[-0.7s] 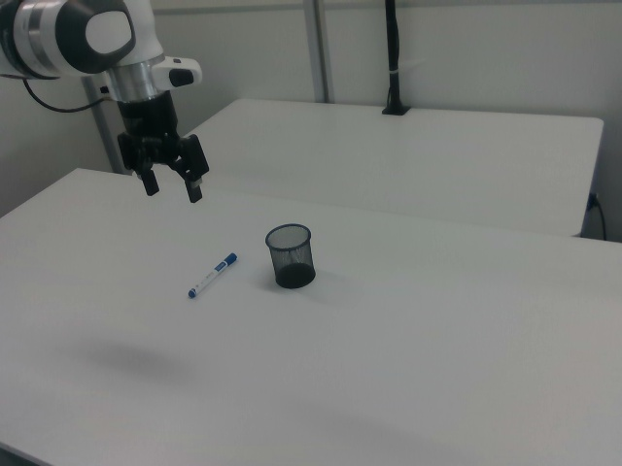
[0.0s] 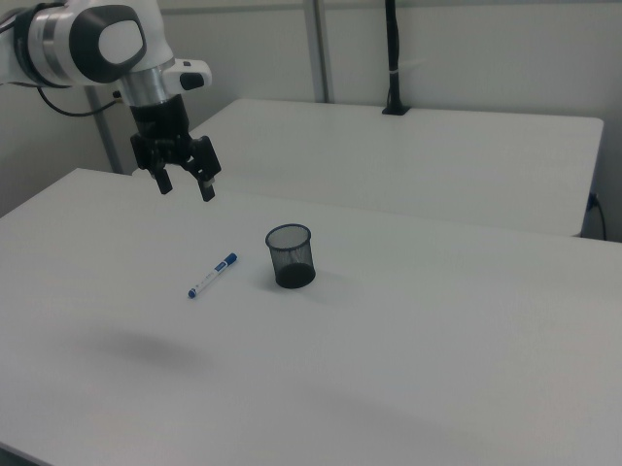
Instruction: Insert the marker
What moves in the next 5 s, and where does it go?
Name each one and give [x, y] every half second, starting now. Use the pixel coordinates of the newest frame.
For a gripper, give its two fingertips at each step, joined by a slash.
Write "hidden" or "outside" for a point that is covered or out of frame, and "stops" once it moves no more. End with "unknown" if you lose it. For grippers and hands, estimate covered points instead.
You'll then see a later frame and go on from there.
blue and white marker: [213, 276] [213, 276] [213, 276] [213, 276] [215, 270] [220, 255] [243, 218] [265, 201] [281, 214] [297, 228] [298, 243]
gripper: [208, 197]/[170, 191] [223, 206]/[186, 200] [220, 231]/[188, 222] [234, 250]/[213, 243] [228, 267]/[216, 263] [230, 258]/[225, 257] [256, 203]/[251, 201] [299, 175]/[294, 173] [317, 196]/[312, 194] [320, 207]/[311, 202] [318, 206]/[291, 193]

